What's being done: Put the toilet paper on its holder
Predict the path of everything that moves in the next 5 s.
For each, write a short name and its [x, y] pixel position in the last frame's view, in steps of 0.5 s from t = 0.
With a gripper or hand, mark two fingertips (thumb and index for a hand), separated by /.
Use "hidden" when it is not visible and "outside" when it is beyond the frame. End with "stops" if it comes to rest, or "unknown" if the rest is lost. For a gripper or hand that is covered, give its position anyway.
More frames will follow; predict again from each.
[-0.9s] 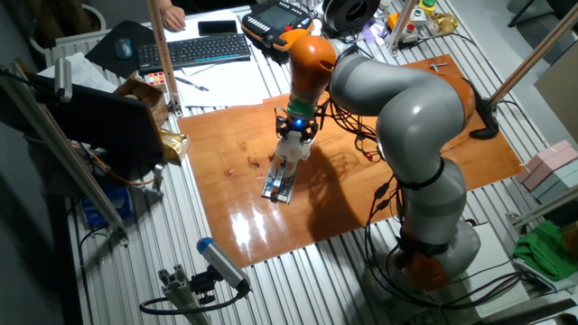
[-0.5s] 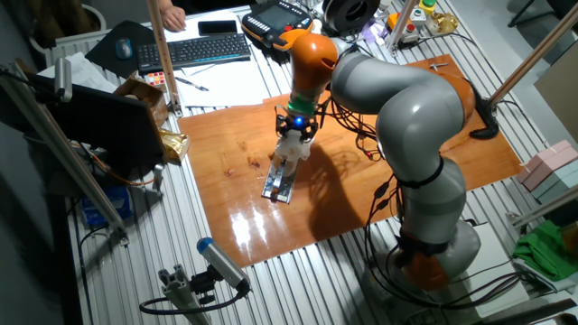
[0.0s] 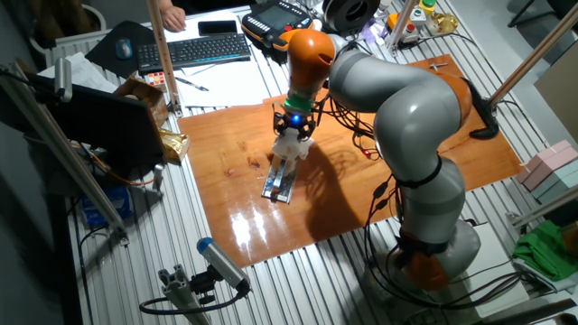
white toilet paper roll: [291, 144] [290, 147] [290, 146] [289, 149] [288, 153] [287, 159] stops
black robot gripper: [282, 139]/[303, 143] [280, 141]/[302, 145] [280, 141]/[302, 145] [279, 144]/[301, 147] [278, 148]/[300, 152] [277, 153]/[298, 157] stops

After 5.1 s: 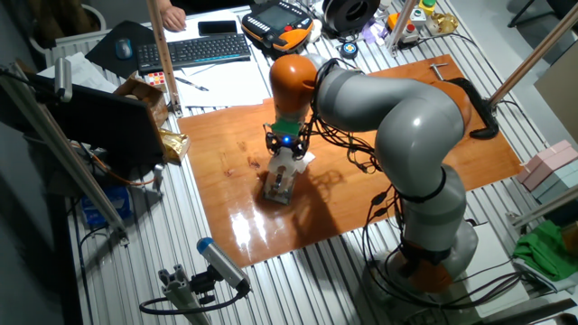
white toilet paper roll: [285, 162] [284, 167] [283, 171] [282, 174] stops
black robot gripper: [275, 157]/[296, 161] [273, 162]/[296, 166] [272, 166]/[294, 170] [270, 168]/[292, 172] [268, 170]/[290, 174] [265, 171]/[291, 176] [269, 163]/[295, 166] [275, 155]/[299, 158] [285, 149]/[306, 151] [289, 144]/[309, 145] [293, 140]/[312, 141]
human hand: [184, 19]/[182, 28] [184, 19]/[182, 28] [184, 19]/[182, 28] [184, 19]/[182, 28] [184, 19]/[182, 28] [184, 19]/[182, 28] [184, 19]/[182, 28] [184, 19]/[182, 28] [184, 19]/[182, 28] [207, 13]/[210, 21] [223, 22]/[224, 30]

